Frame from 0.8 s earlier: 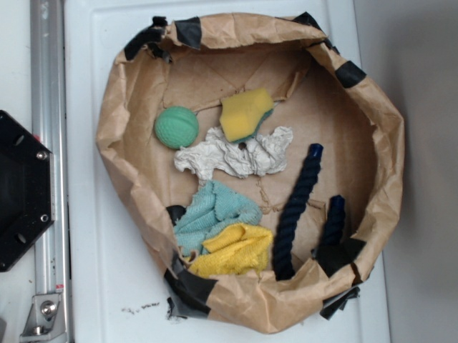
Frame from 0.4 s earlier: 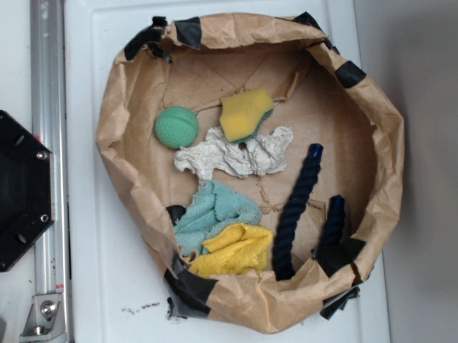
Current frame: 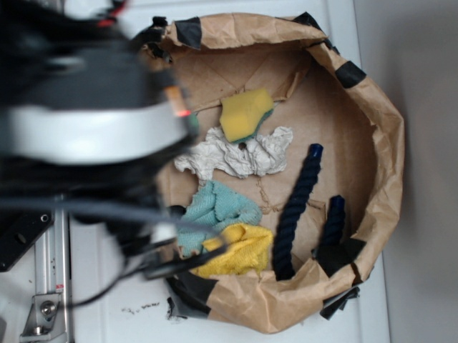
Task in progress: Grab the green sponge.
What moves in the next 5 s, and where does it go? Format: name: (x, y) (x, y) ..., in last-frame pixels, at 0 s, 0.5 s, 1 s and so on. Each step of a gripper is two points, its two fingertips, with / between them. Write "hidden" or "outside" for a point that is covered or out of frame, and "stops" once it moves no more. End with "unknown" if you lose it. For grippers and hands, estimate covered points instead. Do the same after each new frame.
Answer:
yellow and green sponge: (246, 115) (247, 115) (250, 113) hidden hidden hidden hidden (317, 124) stops
black robot gripper: (97, 168)/(157, 157) (236, 115)/(291, 98) (220, 117)/(278, 106) (223, 119)/(278, 111) (240, 120)/(277, 114) (247, 119)/(275, 116) (247, 117)/(282, 117) (247, 115)/(288, 118) (253, 111)/(307, 111) (269, 113)/(333, 110) (277, 114)/(340, 114)

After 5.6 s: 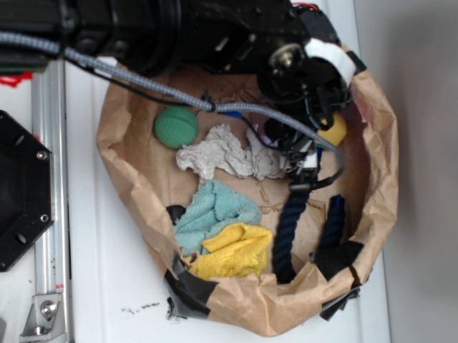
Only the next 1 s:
yellow and green sponge: (323, 128) (319, 120) (308, 122)
black robot gripper: (283, 114)/(341, 118) (294, 116)/(328, 118) (285, 116)/(317, 121)

